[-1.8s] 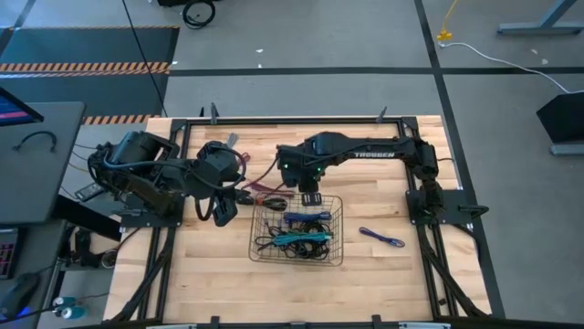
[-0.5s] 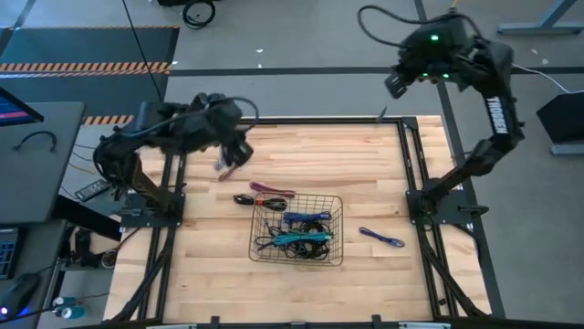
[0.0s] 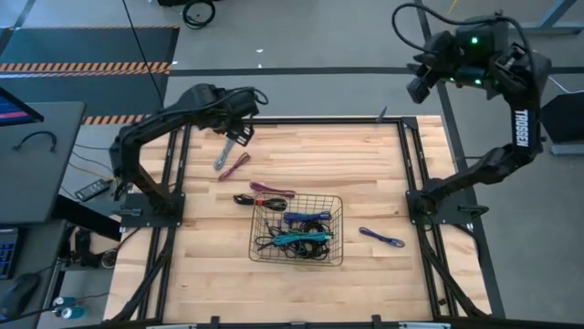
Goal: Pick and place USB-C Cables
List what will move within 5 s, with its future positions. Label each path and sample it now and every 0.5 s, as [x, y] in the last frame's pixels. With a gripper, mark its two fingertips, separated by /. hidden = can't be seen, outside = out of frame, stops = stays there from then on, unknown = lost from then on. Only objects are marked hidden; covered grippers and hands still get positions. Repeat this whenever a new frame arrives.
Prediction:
light gray bundled cable: [225, 152] [225, 152] [225, 152] [225, 152] [225, 152] [225, 152] [228, 134] [241, 97] [265, 86] [292, 139] [306, 183]
robot's left gripper: [222, 121]/[233, 128] [222, 142]/[232, 146] [223, 148]/[232, 151] [220, 147]/[230, 150] [220, 151]/[229, 153] [219, 158]/[228, 160] [227, 153]/[228, 154] [244, 91]/[244, 92] [258, 96]/[259, 97] [280, 149]/[281, 150] [288, 194]/[289, 195]
robot's right gripper: [406, 66]/[413, 59] [402, 63]/[408, 55] [392, 64]/[398, 57] [381, 66]/[387, 59] [374, 68]/[379, 61] stops

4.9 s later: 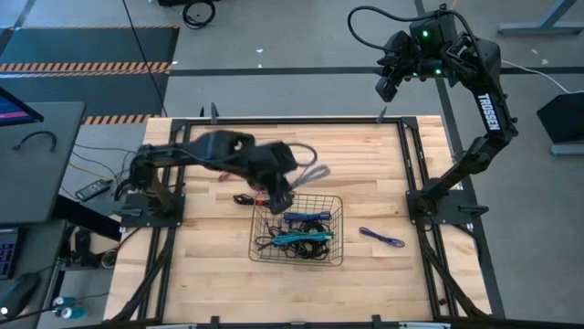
light gray bundled cable: [306, 179] [306, 199] [306, 219] stops
robot's left gripper: [290, 186]/[290, 187] [286, 217]/[287, 218] [292, 223]/[292, 224] [296, 219]/[296, 220] [298, 220]/[298, 221] [299, 222]/[299, 223] [298, 220]/[298, 224] [301, 205]/[302, 214] [272, 149]/[278, 157] [242, 150]/[249, 156] [243, 160]/[250, 166]

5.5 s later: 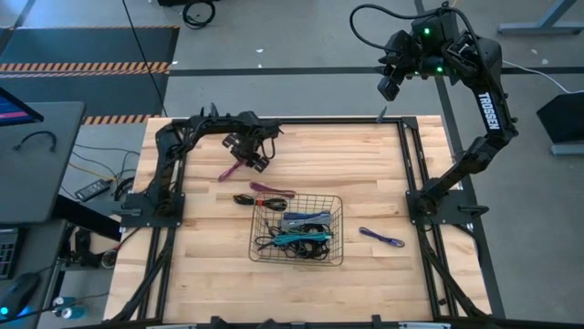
magenta bundled cable: [235, 166] [239, 169] [238, 151] [254, 131] [276, 193] [290, 217] [296, 217] stops
robot's left gripper: [240, 161]/[247, 166] [243, 164]/[246, 166] [244, 147]/[244, 147] [259, 120]/[259, 121] [280, 189]/[280, 190] [299, 222]/[299, 222] [305, 217]/[305, 218] [303, 223]/[303, 224] [306, 223]/[306, 224] [308, 222]/[307, 227] [297, 186]/[298, 195]

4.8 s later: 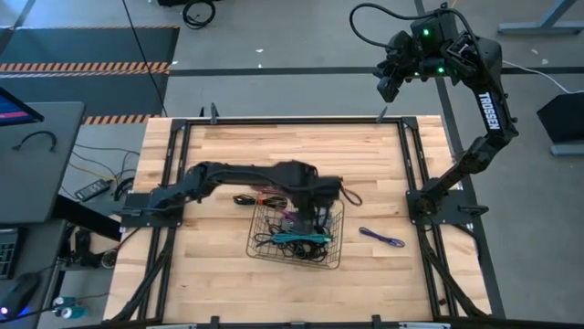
robot's left gripper: [310, 207]/[310, 216] [284, 167]/[287, 176] [280, 153]/[283, 161] [261, 126]/[266, 134] [225, 144]/[231, 151] [212, 179]/[217, 186] [216, 181]/[220, 188] [221, 180]/[225, 187] [221, 182]/[226, 189] [222, 184]/[226, 191] [226, 183]/[231, 190]
robot's right gripper: [372, 74]/[377, 67] [373, 75]/[377, 68] [374, 76]/[379, 69] [374, 74]/[378, 67] [374, 74]/[378, 67] [371, 83]/[375, 77] [358, 156]/[361, 150] [369, 212]/[373, 207] [379, 247]/[385, 239] [386, 250]/[393, 241] [393, 245]/[395, 243]

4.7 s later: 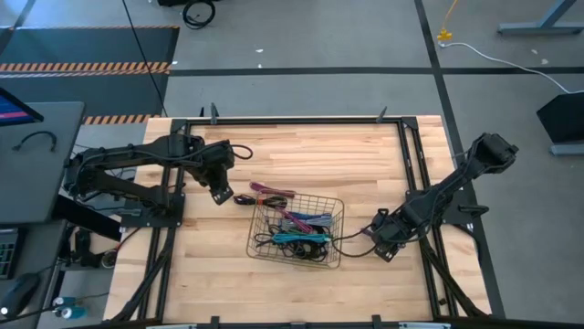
purple bundled cable: [381, 238] [378, 235] [355, 192] [321, 170] [297, 175] [292, 177] [291, 171] [292, 167] [289, 167] [286, 168] [283, 200]
robot's left gripper: [222, 184]/[226, 190] [234, 184]/[238, 190] [268, 178]/[269, 184] [285, 163]/[282, 172] [298, 168]/[294, 177] [296, 174]/[291, 182] [298, 168]/[294, 177] [302, 163]/[301, 165] [302, 155]/[302, 157] [292, 168]/[292, 169] [284, 208]/[284, 209]
robot's right gripper: [387, 250]/[394, 240] [388, 249]/[390, 247] [361, 207]/[363, 205] [320, 175]/[321, 172] [294, 187]/[295, 185] [291, 185]/[292, 182] [291, 182]/[292, 179] [291, 179]/[292, 177] [295, 192]/[295, 179] [340, 167]/[336, 153] [379, 136]/[375, 121]

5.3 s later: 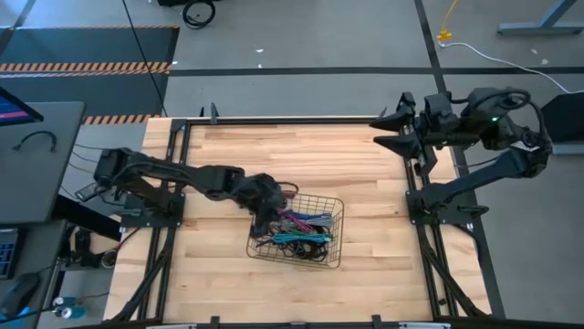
purple bundled cable: [278, 212] [278, 213] [283, 215] [287, 217] [289, 218] [291, 218] stops
robot's left gripper: [281, 218]/[281, 219] [287, 212]/[286, 214] [290, 214]/[290, 215] [288, 215]/[288, 216] [290, 214]/[289, 219] [306, 196]/[305, 206] [278, 167]/[280, 177] [248, 180]/[250, 187] [236, 192]/[239, 199] [238, 202]/[239, 209] [243, 196]/[244, 204]
robot's right gripper: [374, 139]/[370, 124] [367, 142]/[364, 128] [368, 143]/[365, 128] [368, 143]/[365, 129] [368, 143]/[365, 129] [368, 144]/[365, 129] [376, 143]/[373, 128] [386, 143]/[382, 128] stops

